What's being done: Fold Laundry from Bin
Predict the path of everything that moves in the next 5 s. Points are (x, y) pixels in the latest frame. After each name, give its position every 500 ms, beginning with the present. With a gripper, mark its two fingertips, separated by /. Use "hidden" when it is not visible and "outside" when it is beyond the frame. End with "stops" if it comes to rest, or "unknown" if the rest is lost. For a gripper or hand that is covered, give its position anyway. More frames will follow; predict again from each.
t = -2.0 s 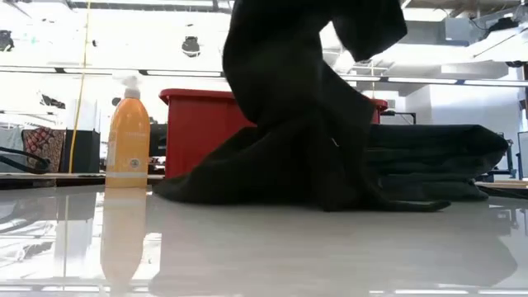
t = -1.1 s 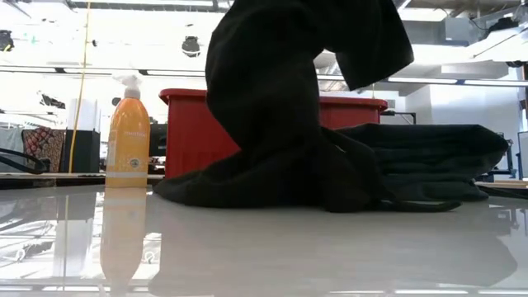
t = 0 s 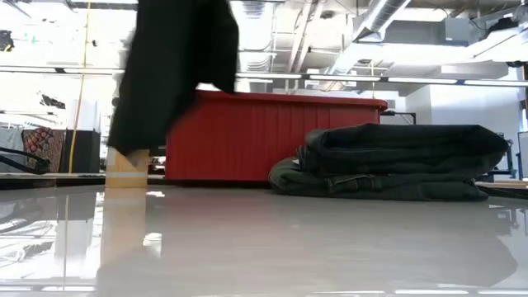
black shirt: (169, 62) (160, 83) (236, 103) (258, 113) (263, 142) (264, 148) stops
robot's right gripper: outside outside outside outside outside (248, 115)/(257, 125) (229, 198)/(239, 203) (241, 96)/(242, 96) (265, 133)/(273, 137) (376, 114)/(393, 122) (403, 204)/(437, 219)

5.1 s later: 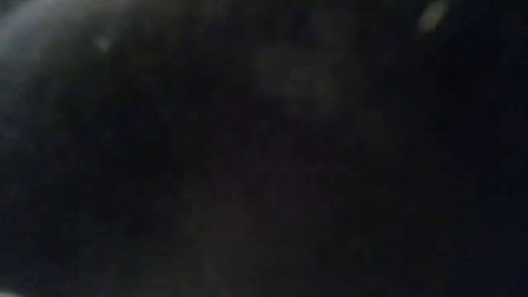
black shirt: (264, 148) (264, 148) (264, 137) (264, 127) (264, 145) (264, 148) (264, 148) (277, 188) (280, 198) stops
robot's left gripper: outside outside outside outside (161, 109)/(166, 101) (169, 183)/(174, 185) (162, 166)/(162, 166) (159, 96)/(159, 96) (137, 102)/(141, 98) (125, 156)/(132, 154) (120, 192)/(124, 192)
robot's right gripper: (407, 204)/(441, 220) (372, 224)/(388, 232) outside outside outside outside outside outside outside outside outside

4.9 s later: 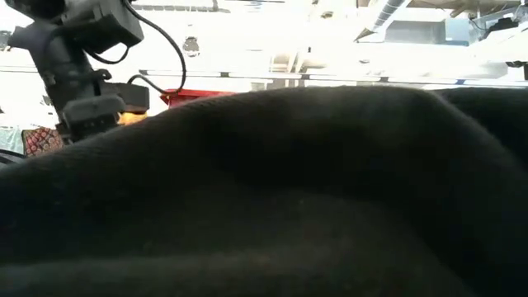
black shirt: (280, 198) (276, 201) (269, 193) (268, 191) (268, 191) (268, 191) (268, 191) (283, 178) (322, 144) (288, 121) (266, 161)
robot's left gripper: (114, 184)/(118, 183) (42, 180)/(42, 180) outside outside (47, 137)/(54, 137) (55, 175)/(63, 178) (48, 198)/(55, 200) (134, 111)/(134, 110) outside outside (111, 57)/(111, 57)

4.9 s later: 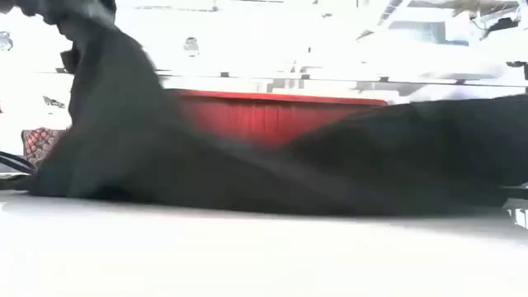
black shirt: (268, 161) (260, 161) (267, 156) (274, 152) (280, 147) (280, 150) (280, 156) (287, 160) (301, 165) stops
robot's left gripper: (119, 23)/(119, 23) (138, 63)/(138, 63) outside (124, 64)/(124, 64) (144, 22)/(144, 22) (128, 26)/(128, 26) (114, 37)/(114, 37) (77, 70)/(77, 70) (34, 113)/(34, 113) (45, 113)/(45, 113) (57, 114)/(57, 114)
robot's right gripper: outside outside outside (503, 68)/(504, 68) (493, 72)/(494, 72) outside (489, 10)/(487, 33) (282, 66)/(288, 81) (197, 133)/(207, 138) (199, 162)/(203, 164) (211, 131)/(211, 131)

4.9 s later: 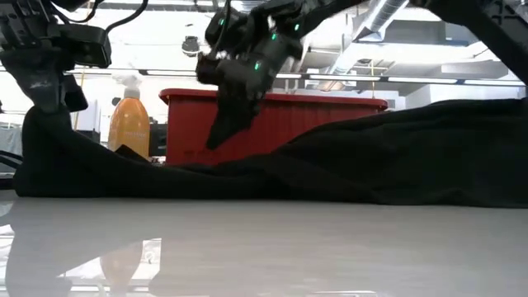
black shirt: (301, 165) (301, 165) (301, 165) (301, 165) (298, 162) (297, 162) (291, 154) (284, 143) (276, 132) (314, 146) (304, 169)
robot's left gripper: (54, 113)/(54, 113) (62, 112)/(62, 112) (67, 111)/(67, 111) (72, 113)/(72, 113) (72, 114)/(72, 114) (63, 115)/(63, 115) (65, 114)/(65, 114) (68, 116)/(67, 116) (96, 86)/(96, 86) (121, 90)/(121, 90) outside
robot's right gripper: (206, 149)/(206, 149) (227, 135)/(231, 137) (231, 157)/(237, 163) (230, 169)/(231, 170) (207, 104)/(207, 105) outside (212, 90)/(239, 113) (213, 161)/(234, 170) outside outside outside/(428, 45)

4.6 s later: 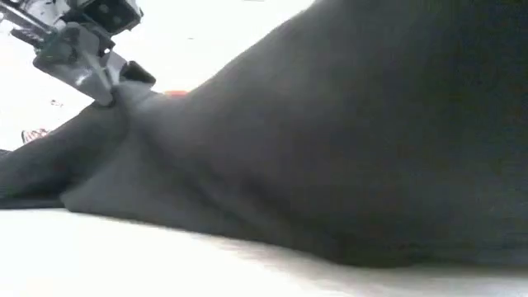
black shirt: (322, 148) (299, 174) (277, 200) (268, 210) (268, 210) (268, 205) (266, 178) (252, 169) (239, 200) (248, 205) (250, 195)
robot's left gripper: (114, 100)/(114, 100) outside outside outside outside outside outside outside outside outside outside
robot's right gripper: outside (298, 43)/(322, 86) (262, 208)/(278, 212) (285, 187)/(286, 187) (254, 175)/(268, 182) (251, 231)/(274, 233) (279, 146)/(281, 147) outside outside outside (513, 98)/(520, 102)

